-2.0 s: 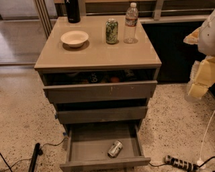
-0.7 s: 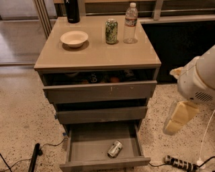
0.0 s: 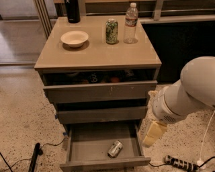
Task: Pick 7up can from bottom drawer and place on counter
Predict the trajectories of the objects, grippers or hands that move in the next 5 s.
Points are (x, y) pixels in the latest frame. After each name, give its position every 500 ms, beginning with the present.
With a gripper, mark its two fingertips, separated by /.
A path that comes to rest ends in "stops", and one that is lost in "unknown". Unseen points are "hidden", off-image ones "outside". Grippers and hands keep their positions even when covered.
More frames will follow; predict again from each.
robot gripper: (148, 92)/(145, 145) (147, 94)/(144, 146) (141, 100)/(139, 149) (135, 104)/(136, 149) (131, 108)/(133, 151) (129, 111)/(132, 153) (127, 114)/(131, 155) (122, 118)/(129, 158) (121, 121)/(127, 158) (120, 123)/(126, 156) (119, 125)/(124, 155)

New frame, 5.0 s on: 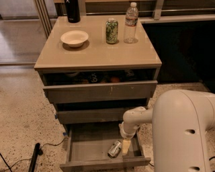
robot gripper: (119, 125)/(124, 155) (120, 125)/(124, 155) (121, 127)/(124, 155) (119, 128)/(121, 156) (117, 130)/(122, 158) (114, 131)/(122, 158) (112, 132)/(123, 159) (109, 132)/(122, 158) (105, 133)/(122, 158) (103, 136)/(123, 157) (102, 137)/(123, 157)

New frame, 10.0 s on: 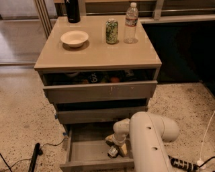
silver-green 7up can: (115, 149) (115, 149) (115, 149) (115, 149) (115, 149) (115, 149) (115, 149) (116, 148) (118, 146) (118, 143) (119, 139)
robot gripper: (105, 139)/(125, 155) (106, 140)/(125, 156) (105, 141)/(125, 156) (108, 145)/(122, 155) (110, 147)/(119, 154) (110, 147)/(119, 154) (110, 147)/(119, 154) (111, 146)/(121, 153) (112, 144)/(122, 151) (112, 140)/(123, 148) (112, 136)/(124, 145)

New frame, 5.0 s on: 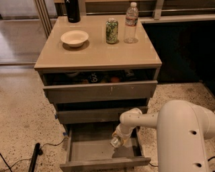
silver-green 7up can: (119, 139) (120, 135) (122, 127) (126, 122) (128, 118) (128, 114) (130, 103) (134, 97) (132, 93) (130, 80) (130, 69)
robot gripper: (112, 136)/(124, 145) (113, 131)/(125, 140) (117, 123)/(127, 133) (120, 117)/(131, 129) (121, 114)/(133, 125) (121, 109)/(133, 121) (123, 97)/(136, 111) (125, 91)/(139, 104) (124, 87)/(137, 100) (123, 74)/(135, 89) (123, 62)/(133, 77)

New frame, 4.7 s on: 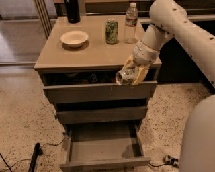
silver-green 7up can: (130, 76) (129, 65) (128, 59) (125, 56) (122, 54) (122, 53) (122, 51) (120, 53) (118, 54) stops
robot gripper: (123, 70)/(134, 85) (123, 58)/(133, 74) (122, 52)/(131, 68) (119, 49)/(127, 65) (117, 48)/(125, 63) (115, 46)/(124, 61) (115, 44)/(125, 59) (113, 46)/(123, 61) (112, 47)/(121, 62) (112, 47)/(121, 62) (111, 44)/(124, 65)

